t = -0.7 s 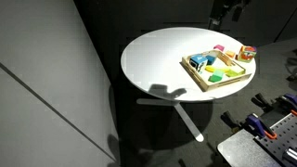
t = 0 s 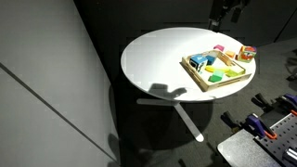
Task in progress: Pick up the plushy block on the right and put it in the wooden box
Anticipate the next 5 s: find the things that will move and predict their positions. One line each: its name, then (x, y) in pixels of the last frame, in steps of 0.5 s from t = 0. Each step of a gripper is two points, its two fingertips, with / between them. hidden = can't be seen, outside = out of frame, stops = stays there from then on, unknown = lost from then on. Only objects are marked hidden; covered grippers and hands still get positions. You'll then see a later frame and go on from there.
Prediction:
black robot gripper: (215, 32)/(233, 23) (213, 29)/(230, 22) (210, 27)/(226, 21) (215, 29)/(228, 23) (220, 31)/(231, 26) (221, 32)/(232, 26) (222, 32)/(235, 27) (225, 33)/(240, 29) (230, 38)/(246, 35) (234, 42)/(252, 40) (237, 45)/(255, 45)

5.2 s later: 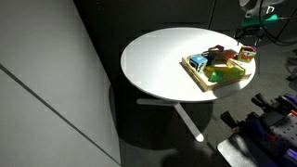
multicolored plush block: (247, 54) (247, 54) (248, 54) (247, 54) (247, 53) (247, 51) (247, 48) (240, 43) (234, 41) (229, 48) (227, 52)
black robot gripper: (238, 45)/(256, 45) (235, 47)/(251, 47) (234, 48)/(251, 49) (239, 48)/(250, 48) (242, 47)/(248, 47) (243, 45)/(247, 45) (242, 42)/(246, 42) (236, 37)/(239, 37) (230, 35)/(233, 35) (225, 42)/(228, 42) (227, 43)/(234, 42)

